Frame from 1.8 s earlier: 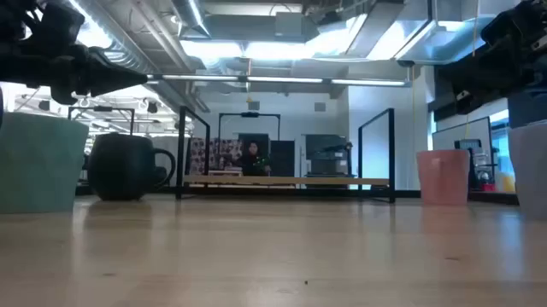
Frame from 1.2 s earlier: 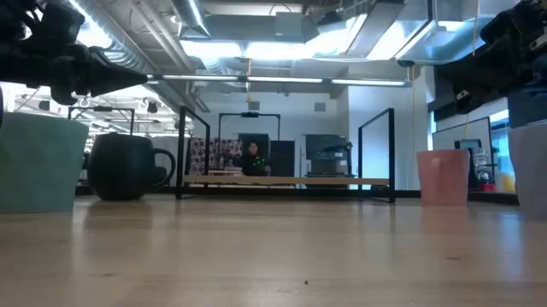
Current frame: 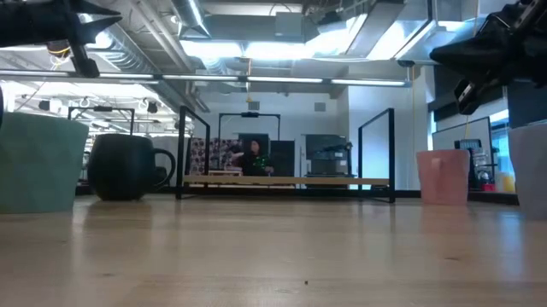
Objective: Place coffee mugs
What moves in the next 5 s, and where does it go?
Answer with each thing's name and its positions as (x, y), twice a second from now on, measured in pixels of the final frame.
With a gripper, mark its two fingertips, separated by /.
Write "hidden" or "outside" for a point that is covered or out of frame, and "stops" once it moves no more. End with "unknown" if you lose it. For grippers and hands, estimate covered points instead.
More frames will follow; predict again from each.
robot's left gripper: (121, 14)/(121, 12) (132, 2)/outside outside outside outside (221, 9)/(221, 8) (220, 19)/(220, 18) (216, 32)/(216, 31) stops
robot's right gripper: (432, 56)/(431, 56) (426, 45)/(425, 46) (395, 38)/(395, 39) (383, 32)/(383, 33) (398, 46)/(398, 47) (401, 75)/(401, 75) (414, 82)/(414, 82) (437, 107)/(438, 107) (433, 123)/(442, 123) (428, 158)/(437, 156) (436, 162)/(436, 162)

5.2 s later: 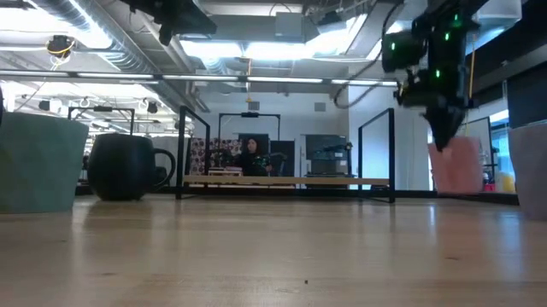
pink faceted mug: (456, 165) (445, 107) (368, 79) (337, 92) (333, 125) (338, 144) (342, 155) stops
robot's left gripper: (216, 30)/(217, 29) (216, 30)/(217, 29) (217, 28)/(217, 27) (217, 28)/(217, 28) (217, 29)/(217, 28) (217, 29)/(217, 28) (217, 28)/(217, 27) (217, 28)/(217, 27) (217, 28)/(218, 27) (217, 27)/(218, 26) (220, 15)/(220, 14)
robot's right gripper: (440, 147)/(440, 147) (440, 82)/(440, 82) (372, 53)/(372, 54) (330, 74)/(330, 74) (333, 115)/(333, 115) (339, 133)/(339, 133) (342, 143)/(342, 143) (342, 146)/(342, 146) (340, 130)/(341, 131) (329, 63)/(330, 70) (374, 34)/(374, 44)

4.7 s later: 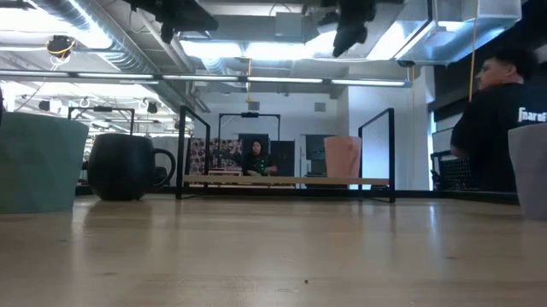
lavender faceted mug: (540, 171) (540, 171) (540, 171) (540, 171) (540, 171) (540, 171) (537, 171) (507, 160) (440, 129) (360, 93) (319, 101)
robot's left gripper: (218, 26)/(218, 25) (220, 13)/(221, 11) stops
robot's right gripper: (337, 47)/(337, 55) (403, 23)/(404, 37) (490, 59)/(492, 72) (509, 107)/(518, 113) (526, 126)/(543, 129) (505, 130)/(522, 136) (513, 155)/(524, 156) (506, 153)/(507, 153) (423, 101)/(423, 102) (351, 72)/(351, 72) (304, 86)/(304, 86)

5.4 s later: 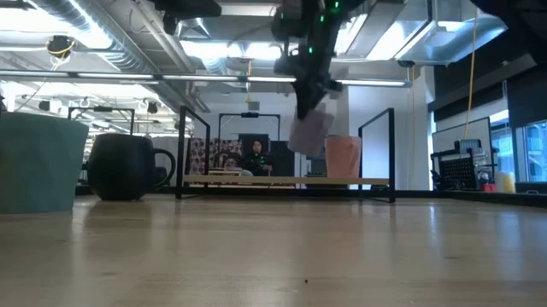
lavender faceted mug: (310, 132) (304, 147) (306, 150) (307, 153) (303, 155) stops
robot's right gripper: (302, 120)/(302, 120) (295, 133)/(295, 133) (300, 137)/(300, 137) (299, 138)/(301, 139) (291, 136)/(296, 137) (300, 105)/(304, 106) (325, 132)/(329, 132) (325, 140)/(329, 139) (310, 138)/(314, 138) (290, 118)/(294, 119) (287, 108)/(292, 110)

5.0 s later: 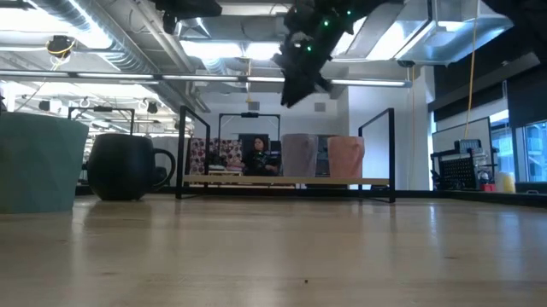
robot's left gripper: (221, 12)/(221, 11) (221, 14)/(221, 13) (221, 14)/(221, 13) (220, 16)/(221, 15) (220, 16)/(221, 15) (220, 16)/(221, 15) (220, 16)/(221, 15) (220, 16)/(221, 15) (226, 36)/(227, 26) (189, 38)/(186, 24) (89, 23)/(94, 3)
robot's right gripper: (284, 106)/(289, 108) (302, 123)/(312, 125) (302, 139)/(309, 140) (307, 145)/(310, 146) (314, 146)/(314, 146) (319, 145)/(320, 145) (319, 146)/(322, 146) (302, 92)/(308, 93) (285, 25)/(287, 35) (345, 19)/(345, 34) (368, 10)/(366, 26)

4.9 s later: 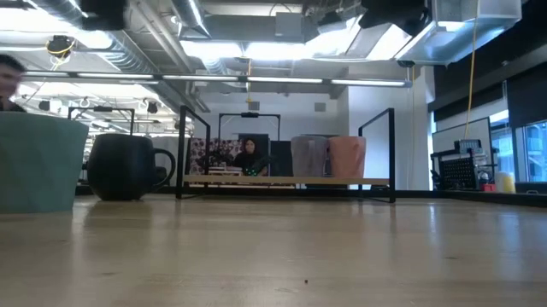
green faceted mug: (38, 162) (38, 162) (38, 162) (38, 162) (38, 162) (38, 162) (102, 116) (165, 70) (229, 71) (269, 96) (270, 121)
robot's left gripper: (123, 27)/(123, 8) (2, 22)/(15, 8) outside outside outside outside (5, 114)/(8, 113) (136, 60)/(139, 58) (219, 52)/(223, 52) (250, 94)/(253, 94) (259, 128)/(263, 128)
robot's right gripper: (364, 10)/(362, 26) (364, 15)/(363, 29) (360, 21)/(359, 33) (367, 27)/(365, 39) (369, 30)/(367, 41) (370, 31)/(368, 42) (371, 31)/(369, 42) (363, 34)/(364, 44) (359, 36)/(361, 45) stops

